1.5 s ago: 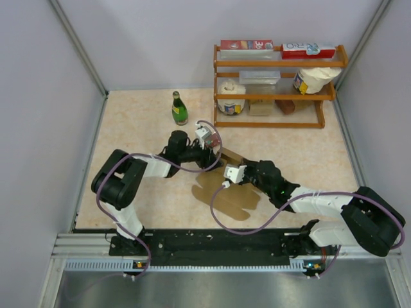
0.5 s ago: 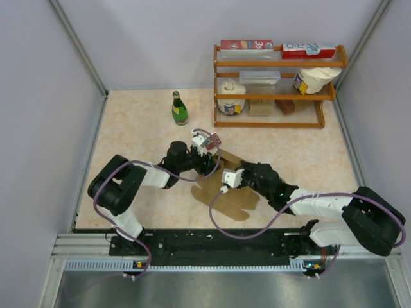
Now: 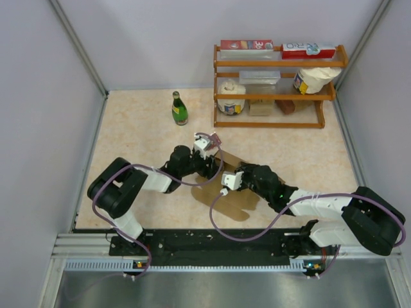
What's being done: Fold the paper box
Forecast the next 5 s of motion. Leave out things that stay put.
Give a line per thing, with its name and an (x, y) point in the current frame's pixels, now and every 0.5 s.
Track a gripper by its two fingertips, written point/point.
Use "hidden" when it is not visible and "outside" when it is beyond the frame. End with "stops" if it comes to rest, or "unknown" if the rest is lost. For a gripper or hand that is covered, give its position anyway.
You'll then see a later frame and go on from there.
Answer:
robot's left gripper: (213, 160)/(222, 168) (212, 160)/(222, 167) (213, 157)/(223, 163) (213, 156)/(223, 162) (213, 157)/(221, 161) (214, 157)/(219, 160) (216, 158)/(217, 158) (216, 158)/(217, 159) (213, 157)/(220, 161) (208, 160)/(217, 165) (205, 170)/(214, 175)
robot's right gripper: (239, 166)/(240, 163) (238, 169)/(239, 163) (237, 169)/(239, 164) (236, 170)/(238, 164) (236, 170)/(237, 164) (236, 171)/(237, 165) (235, 171)/(237, 165) (235, 171)/(237, 165) stops

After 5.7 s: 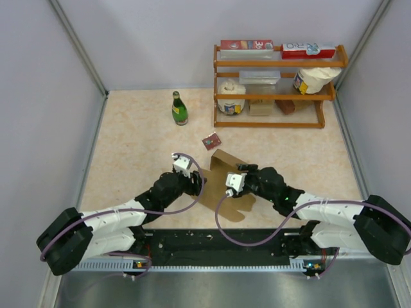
robot's left gripper: (195, 174)/(206, 179) (193, 173)/(205, 178) (193, 172)/(203, 175) (193, 173)/(202, 176) (194, 171)/(204, 174) (195, 171)/(204, 174) (195, 171)/(204, 174) (195, 170)/(204, 174) (195, 170)/(201, 172) (201, 157)/(201, 157) (198, 152)/(200, 153)
robot's right gripper: (232, 180)/(236, 165) (219, 167)/(222, 158) (221, 144)/(221, 144) (219, 149)/(219, 149) (219, 153)/(219, 153) (218, 156)/(218, 156) (217, 157)/(218, 157) (217, 158)/(218, 158) (222, 153)/(222, 153) (252, 144)/(262, 143) (267, 161)/(281, 163)

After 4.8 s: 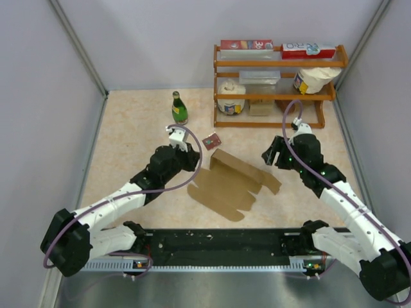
robot's left gripper: (199, 153)/(201, 154) (203, 137)/(205, 138) (238, 119)/(240, 120) (249, 135)/(250, 136) (249, 143)/(249, 143) (242, 147)/(243, 147) (238, 139)/(239, 139) (240, 140)/(240, 140) (240, 145)/(240, 145) stops
robot's right gripper: (264, 154)/(278, 157) (270, 172)/(286, 175) (274, 176)/(283, 178) (272, 182)/(278, 183) (272, 181)/(275, 182) (273, 179)/(274, 179) (272, 178)/(273, 178) stops

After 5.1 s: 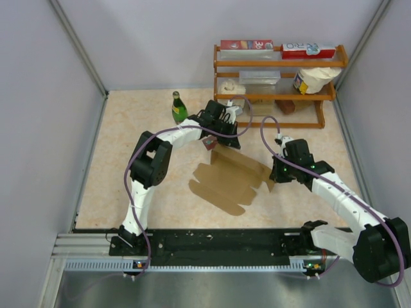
robot's left gripper: (240, 148)/(240, 148) (239, 148)/(239, 148) (235, 152)/(235, 152) (227, 155)/(227, 155) (216, 159)/(216, 159) (206, 150)/(206, 150) (218, 140)/(218, 140) (221, 153)/(221, 153) (222, 154)/(222, 154) (222, 156)/(222, 156) (219, 160)/(219, 160)
robot's right gripper: (271, 177)/(271, 177) (270, 176)/(270, 176) (270, 173)/(270, 173) (268, 166)/(268, 166) (266, 162)/(266, 162) (263, 165)/(263, 165) (263, 165)/(264, 165) (262, 163)/(266, 162) (261, 152)/(262, 151) (259, 173)/(260, 173) (262, 161)/(262, 161)

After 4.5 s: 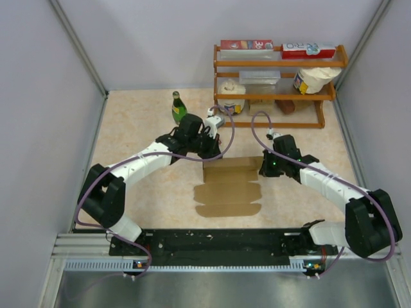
robot's left gripper: (222, 157)/(222, 157) (219, 160)/(219, 160) (219, 161)/(219, 161) (219, 161)/(219, 161) (220, 162)/(220, 162) (222, 164)/(222, 164) (221, 170)/(221, 170) stops
robot's right gripper: (259, 173)/(260, 173) (262, 160)/(262, 160) (258, 160)/(258, 160) (252, 162)/(252, 162) (247, 164)/(247, 164) (245, 165)/(245, 165) (245, 166)/(245, 166) (242, 169)/(242, 169) (241, 170)/(241, 170) (253, 174)/(253, 174) (258, 171)/(258, 171)

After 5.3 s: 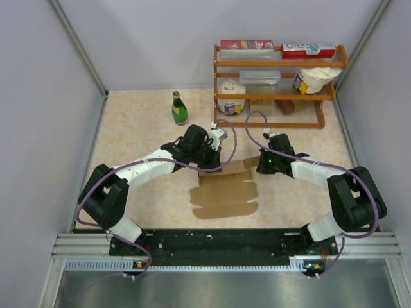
robot's right gripper: (257, 170)/(257, 170) (256, 171)/(256, 171) (254, 172)/(254, 172) (252, 173)/(252, 173) (250, 174)/(250, 174) (244, 171)/(244, 171) (240, 172)/(240, 172) (238, 175)/(238, 175) (239, 175)/(239, 175) (246, 175)/(246, 175) (253, 174)/(254, 174)

